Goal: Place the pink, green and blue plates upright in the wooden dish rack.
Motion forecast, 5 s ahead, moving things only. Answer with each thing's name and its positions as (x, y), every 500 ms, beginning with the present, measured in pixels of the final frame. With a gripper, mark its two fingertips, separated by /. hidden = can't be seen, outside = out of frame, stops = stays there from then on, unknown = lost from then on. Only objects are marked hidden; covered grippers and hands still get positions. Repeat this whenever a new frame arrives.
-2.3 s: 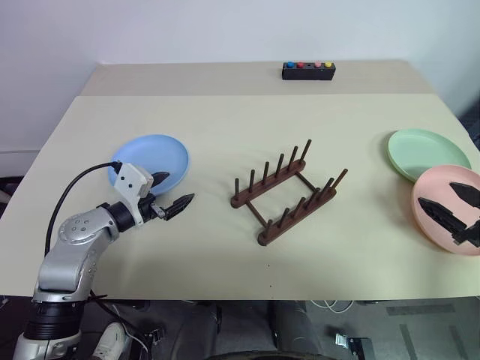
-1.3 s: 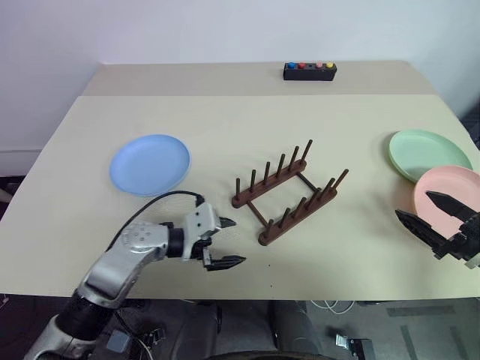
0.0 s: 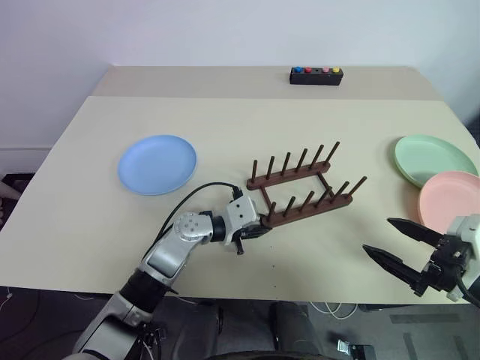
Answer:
wooden dish rack: (301, 187) (316, 191) (324, 195) (324, 195) (324, 196) (322, 193) (320, 181) (317, 168) stops
left gripper: (270, 218)/(272, 228) (274, 215)/(275, 225) (272, 216)/(273, 228) (261, 223)/(262, 232) (257, 235)/(258, 238) (278, 234)/(279, 237) (277, 217)/(279, 220) (274, 200)/(276, 203) (270, 200)/(272, 203) (255, 211)/(257, 213) (230, 220)/(231, 222)
right gripper: (362, 245)/(387, 219) (361, 243)/(386, 218) (363, 245)/(386, 224) (370, 247)/(383, 235) (375, 247)/(378, 244) (367, 234)/(369, 231) (358, 212)/(360, 210) (352, 198)/(354, 196) (360, 207)/(369, 199) (382, 227)/(406, 209) (404, 238)/(438, 218)

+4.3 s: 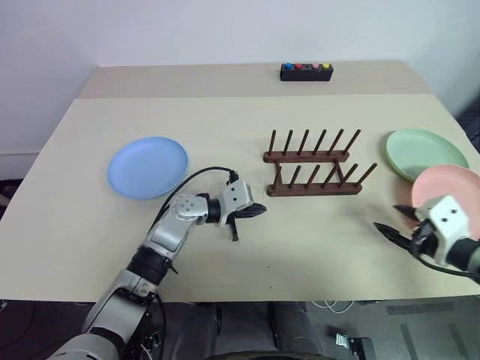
pink plate: (458, 210) (458, 210) (458, 210) (459, 210) (468, 209) (477, 122) (432, 75) (380, 90) (375, 99) (379, 106) (378, 115)
left gripper: (265, 207)/(267, 210) (240, 216)/(241, 219) (225, 222)/(226, 224) (228, 224)/(229, 227) (236, 223)/(237, 225) (246, 217)/(247, 220) (244, 210)/(245, 212) (235, 206)/(236, 208) stops
right gripper: (373, 223)/(393, 205) (395, 234)/(425, 214) (404, 238)/(439, 219) (407, 237)/(434, 222) (421, 231)/(432, 224) (440, 157)/(447, 152) (419, 109)/(428, 104) (390, 110)/(399, 106) (390, 114)/(399, 110) (395, 117)/(403, 114) (395, 124)/(403, 121)

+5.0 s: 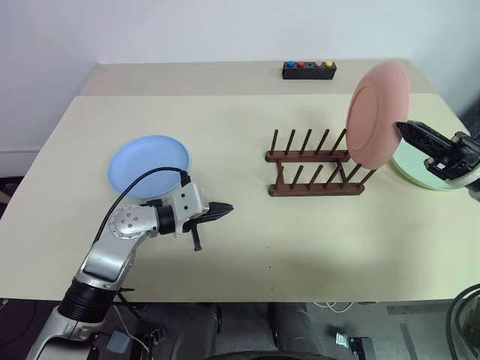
pink plate: (378, 115) (374, 135) (376, 142) (372, 141) (368, 140) (364, 139) (365, 138) (366, 139) (367, 139) (370, 139) (374, 138)
green plate: (430, 160) (430, 160) (430, 160) (437, 157) (444, 155) (464, 116) (443, 43) (374, 45) (337, 79) (335, 98) (332, 111)
left gripper: (233, 206)/(234, 209) (233, 206)/(234, 209) (233, 206)/(234, 209) (236, 208)/(237, 210) (238, 209)/(239, 211) (240, 208)/(241, 210) (242, 198)/(243, 201) stops
right gripper: (395, 124)/(403, 121) (396, 135)/(405, 132) (414, 134)/(419, 128) (416, 154)/(421, 148) (419, 173)/(423, 167) (440, 154)/(446, 148) (424, 90)/(438, 83) (370, 87)/(389, 80) (343, 109)/(359, 104) (341, 121)/(355, 117) (339, 130)/(352, 125)

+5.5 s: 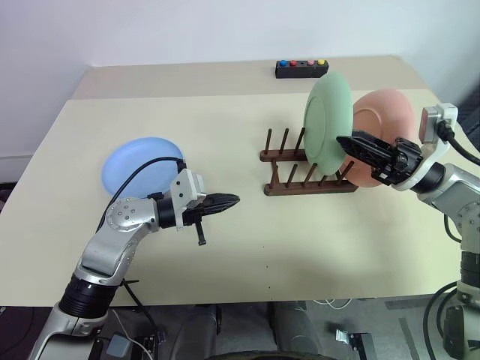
pink plate: (377, 138) (372, 138) (368, 138) (367, 138) (368, 138) (369, 138) stops
green plate: (329, 124) (327, 133) (327, 133) (327, 133) (328, 134) (330, 137) stops
blue plate: (143, 169) (143, 169) (143, 169) (142, 168) (142, 167) (148, 163) (193, 119) (257, 64) (276, 62) (279, 63) (282, 65)
left gripper: (239, 197)/(240, 200) (235, 192)/(236, 195) (229, 186)/(230, 189) (152, 157)/(164, 166) (100, 162)/(111, 165) (108, 162)/(114, 162) (147, 109)/(151, 109) (196, 48)/(201, 47) (213, 38)/(217, 37) (185, 21)/(217, 12) (185, 58)/(220, 57)
right gripper: (336, 138)/(349, 132) (339, 140)/(355, 121) (344, 140)/(362, 109) (319, 175)/(333, 131) (299, 204)/(308, 154) (298, 204)/(308, 155) (297, 177)/(311, 126) (281, 145)/(293, 94) (271, 134)/(273, 113) (270, 131)/(268, 123) (274, 115)/(274, 111)

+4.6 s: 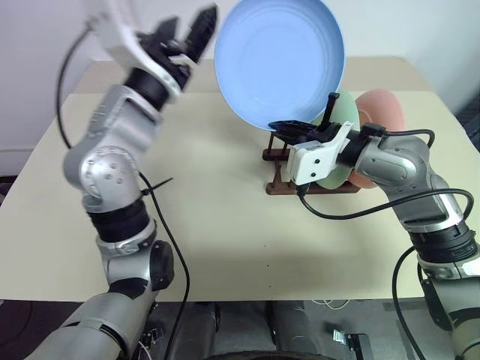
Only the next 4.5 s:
blue plate: (280, 63) (282, 66) (285, 69) (288, 83) (295, 108) (288, 98) (289, 110) (292, 126) (293, 134) (293, 140)
left gripper: (177, 16)/(217, 5) (187, 69)/(221, 70) (197, 121)/(225, 135) (205, 163)/(228, 187) stops
right gripper: (270, 130)/(268, 124) (275, 111)/(276, 107) (280, 92)/(284, 90) (285, 85)/(293, 85) (289, 106)/(295, 106) (286, 96)/(293, 96) (284, 102)/(297, 102) (282, 110)/(303, 110) (289, 118)/(312, 114) (298, 125)/(322, 118)

